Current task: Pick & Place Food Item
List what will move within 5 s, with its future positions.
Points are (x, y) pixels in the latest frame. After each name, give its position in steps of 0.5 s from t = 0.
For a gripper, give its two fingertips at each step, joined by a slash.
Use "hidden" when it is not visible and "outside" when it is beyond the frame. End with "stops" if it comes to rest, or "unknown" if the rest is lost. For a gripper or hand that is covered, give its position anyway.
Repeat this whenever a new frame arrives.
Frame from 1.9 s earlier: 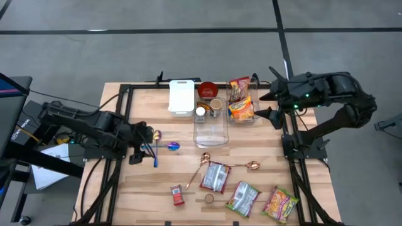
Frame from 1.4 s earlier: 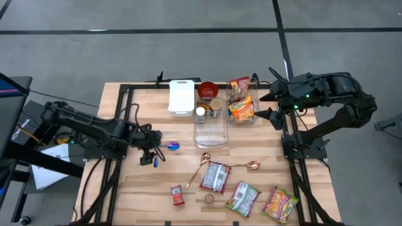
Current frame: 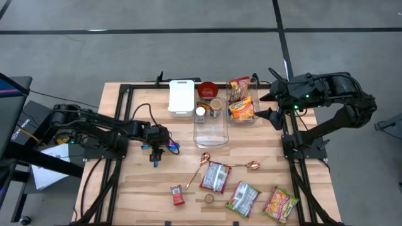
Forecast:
iridescent blue spoon: (162, 146) (163, 146) (163, 145) (171, 132) (179, 104) (185, 94) (182, 95) stops
robot's left gripper: (165, 143)/(164, 152) (165, 145)/(165, 150) (166, 145)/(166, 145) (174, 132)/(174, 132) (180, 99)/(181, 99) (187, 92)/(188, 92) (184, 93)/(184, 93) (184, 92)/(185, 92) (181, 80)/(185, 80) (161, 94)/(166, 95) (156, 132)/(161, 132)

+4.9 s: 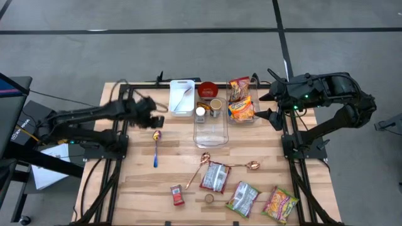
iridescent purple spoon: (156, 148) (156, 148) (156, 148) (156, 148) (156, 148) (156, 148) (156, 148) (161, 146) (167, 143) (174, 141) (178, 134)
robot's left gripper: (155, 126)/(160, 127) (155, 142)/(159, 142) (155, 141)/(159, 141) (152, 142)/(157, 142) (153, 143)/(157, 143) (154, 144)/(159, 144) (155, 143)/(157, 143) (156, 143)/(157, 143) (161, 141)/(162, 141) (176, 136)/(176, 136) (186, 128)/(186, 128)

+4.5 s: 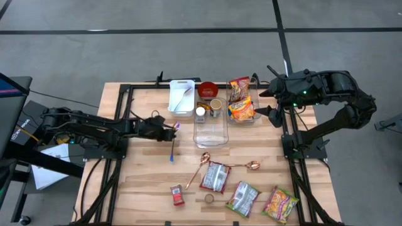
iridescent purple spoon: (174, 141) (178, 134) (182, 127) (185, 119) (184, 106) (184, 95) (189, 92) (184, 89) (185, 89) (184, 92) (182, 95)
robot's left gripper: (176, 136)/(176, 136) (186, 128)/(186, 128) (186, 119)/(186, 119) (187, 119)/(187, 119) (191, 111)/(191, 111) (186, 90)/(186, 91) (192, 90)/(192, 90) (187, 86)/(187, 86) (187, 85)/(187, 85) (186, 89)/(186, 89) (184, 94)/(185, 94)

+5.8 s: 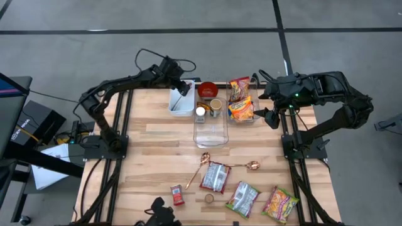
small red carton: (177, 195) (177, 195) (177, 195) (177, 195) (177, 195) (177, 195) (177, 195) (177, 198) (177, 201) stops
robot's left gripper: (185, 84)/(188, 86) (189, 81)/(191, 85) (193, 129)/(190, 139) (174, 181)/(163, 191) (183, 181)/(172, 191) (183, 184)/(170, 192) (181, 183)/(170, 191) (184, 185)/(173, 192) (179, 188)/(170, 194) (171, 196)/(163, 202) (170, 194)/(160, 205)
robot's right gripper: (254, 112)/(259, 98) (254, 112)/(259, 98) (254, 116)/(258, 102) (256, 118)/(260, 105) (257, 120)/(261, 107) (258, 123)/(261, 110) stops

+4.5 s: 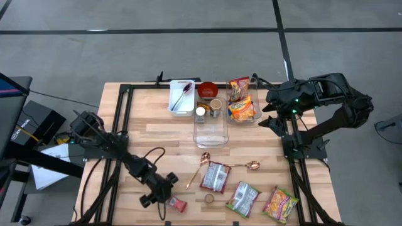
small red carton: (177, 203) (177, 203) (177, 203) (177, 203) (176, 203) (175, 194) (181, 163) (199, 116) (202, 109) stops
robot's left gripper: (171, 196)/(163, 202) (170, 194)/(160, 205) (176, 193)/(165, 205) (178, 196)/(168, 207) (177, 198)/(170, 206) (172, 191)/(166, 199) (180, 157)/(177, 167) (195, 115)/(197, 125) (198, 107)/(200, 116) stops
robot's right gripper: (259, 124)/(263, 111) (259, 124)/(263, 111) (259, 125)/(263, 112) (259, 125)/(263, 112) (260, 125)/(263, 112) (259, 124)/(262, 111) (251, 113)/(254, 99) (226, 114)/(226, 99) (215, 107)/(214, 93) (206, 114)/(204, 99) (207, 108)/(205, 94)

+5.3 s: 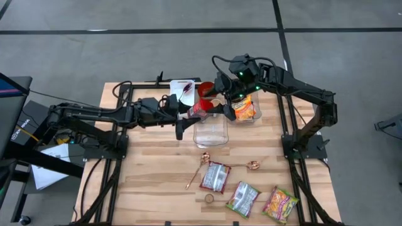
small red carton: (200, 109) (201, 111) (201, 112) (201, 112) (201, 113) (206, 115) (211, 116) (213, 118) (213, 120) stops
robot's left gripper: (199, 111)/(201, 120) (199, 111)/(201, 119) (199, 111)/(201, 119) (199, 112)/(201, 121) (199, 113)/(201, 122) (192, 119)/(196, 130) (179, 127)/(183, 138) (176, 130)/(179, 141) (174, 135)/(177, 147) stops
robot's right gripper: (207, 110)/(205, 96) (207, 114)/(205, 100) (206, 117)/(203, 103) (205, 119)/(202, 104) (204, 117)/(203, 107) (207, 118)/(205, 109) (215, 118)/(214, 109) (213, 124)/(211, 115) (213, 123)/(212, 115) (213, 126)/(213, 118) (213, 127)/(212, 119)

